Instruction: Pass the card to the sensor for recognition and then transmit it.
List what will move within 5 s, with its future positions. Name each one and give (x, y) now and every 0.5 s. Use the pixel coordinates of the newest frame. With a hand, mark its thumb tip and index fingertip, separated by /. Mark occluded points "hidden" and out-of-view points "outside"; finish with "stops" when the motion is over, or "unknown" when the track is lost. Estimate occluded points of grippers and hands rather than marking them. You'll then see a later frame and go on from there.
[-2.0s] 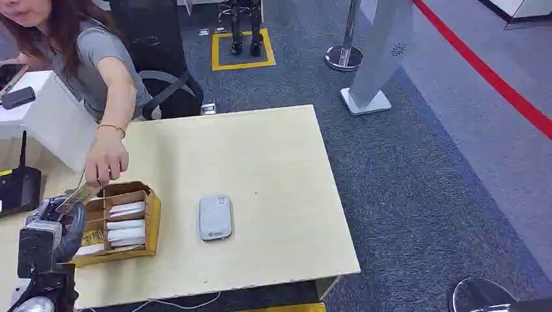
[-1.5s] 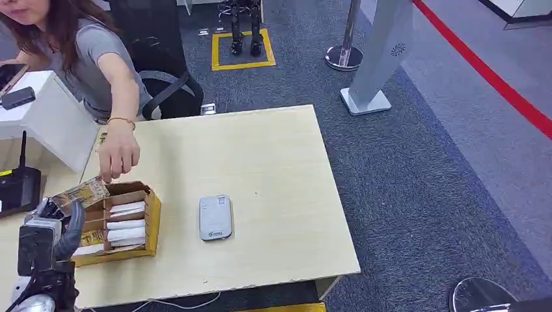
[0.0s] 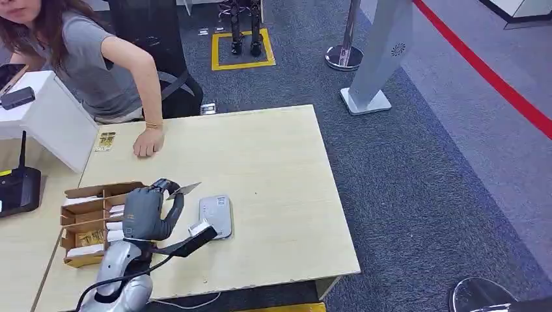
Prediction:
printed gold card: (183, 190) hidden (212, 209) (214, 208) (195, 187) (125, 170) (111, 162) (114, 156) (120, 150) (135, 141) (144, 138)
robot hand: (179, 195)/(175, 186) (200, 203)/(198, 194) (210, 214)/(212, 205) (211, 212)/(214, 204) (193, 192)/(195, 183) (122, 177)/(110, 171) (106, 178)/(83, 164) (106, 182)/(75, 158) (112, 188)/(75, 152) (135, 200)/(107, 151) (142, 222)/(125, 169)
human hand on the right: (136, 149)/(138, 156) (136, 149)/(138, 156) (136, 149)/(138, 156) (136, 149)/(138, 156) (145, 146)/(151, 157) (110, 144)/(136, 164) (107, 144)/(130, 161) (115, 143)/(128, 155) (123, 142)/(128, 148) (133, 136)/(139, 140) (135, 137)/(141, 147)

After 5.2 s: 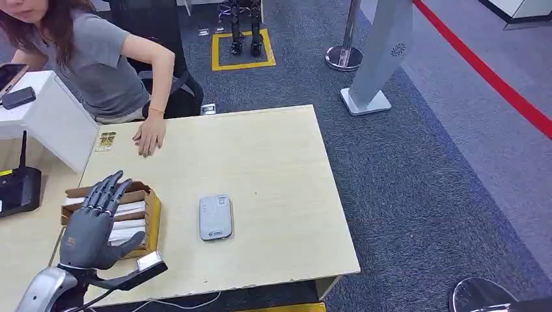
robot hand: (141, 234)/(129, 181) (127, 256)/(120, 205) (119, 267)/(110, 214) (119, 263)/(112, 211) (119, 259)/(115, 209) (127, 251)/(124, 213) (134, 237)/(134, 227) (135, 234)/(136, 214) (156, 241)/(137, 193) (168, 248)/(136, 186) (166, 250)/(135, 189)
human hand on the right: (134, 139)/(140, 154) (140, 142)/(147, 155) (140, 142)/(147, 155) (140, 142)/(147, 155) (140, 142)/(147, 155) (139, 142)/(147, 155) (139, 142)/(147, 155) (139, 142)/(147, 155) (137, 139)/(147, 154) (141, 177)/(149, 194) (151, 243)/(153, 263)
human hand on the left: outside outside outside outside (3, 68)/(0, 62) (5, 57)/(2, 48) (7, 55)/(3, 47) outside outside outside outside

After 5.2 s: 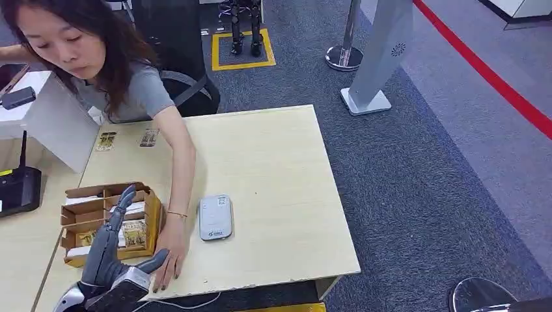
robot hand: (166, 251)/(135, 190) (165, 251)/(133, 191) (164, 251)/(132, 191) (163, 250)/(131, 191) (162, 250)/(129, 190) (150, 254)/(122, 196) (141, 267)/(128, 209) (135, 267)/(130, 211) (135, 264)/(135, 210) (152, 252)/(155, 199) (165, 250)/(172, 198)
human hand on the right: (154, 270)/(154, 290) (138, 253)/(140, 264) (122, 242)/(128, 248) (114, 251)/(121, 257) (120, 247)/(120, 262) (122, 123)/(119, 139) (147, 128)/(140, 144) stops
human hand on the left: outside outside (30, 46)/(18, 47) (27, 45)/(15, 47) (27, 40)/(16, 42) (28, 21)/(11, 19) (8, 24)/(0, 22) (43, 63)/(36, 61) (37, 68)/(28, 67) (14, 56)/(8, 52) (5, 51)/(0, 45)

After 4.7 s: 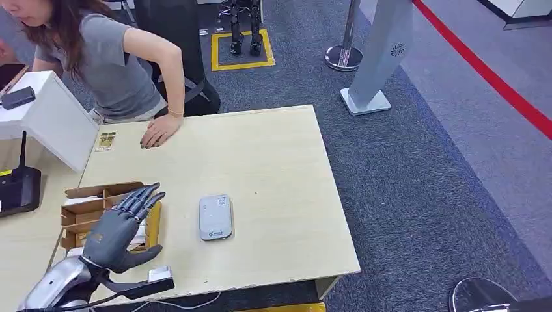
robot hand: (160, 247)/(164, 194) (169, 253)/(178, 201) (165, 266)/(174, 216) (143, 279)/(150, 230) (102, 290)/(102, 240) (99, 278)/(100, 230) (107, 274)/(107, 227) (114, 270)/(115, 224) (121, 266)/(122, 220) (128, 265)/(129, 219) (133, 262)/(135, 221)
human hand on the left: (4, 52)/(0, 46) (5, 51)/(0, 45) (13, 50)/(1, 48) (13, 46)/(0, 47) (17, 46)/(0, 48) (20, 42)/(0, 42) outside outside outside outside outside

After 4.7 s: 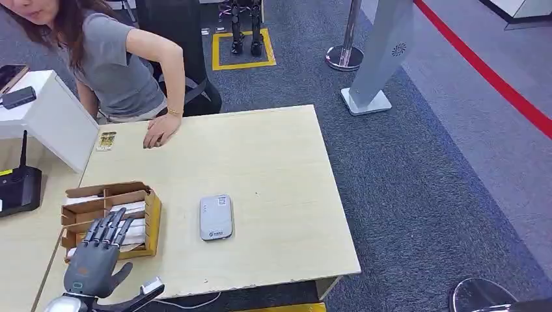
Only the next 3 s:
divided cardboard box: (111, 222) (111, 222) (111, 231) (110, 239) (112, 237) (115, 232) (118, 227)
robot hand: (130, 265)/(131, 219) (135, 260)/(138, 222) (134, 261)/(137, 232) (133, 261)/(136, 242) (126, 234)/(129, 218) (118, 199)/(120, 185) (109, 165)/(112, 152)
human hand on the right: (148, 128)/(144, 146) (148, 128)/(143, 146) (142, 133)/(136, 147) (135, 137)/(129, 149) (125, 142)/(122, 154) (113, 148)/(116, 160) (102, 154)/(109, 166)

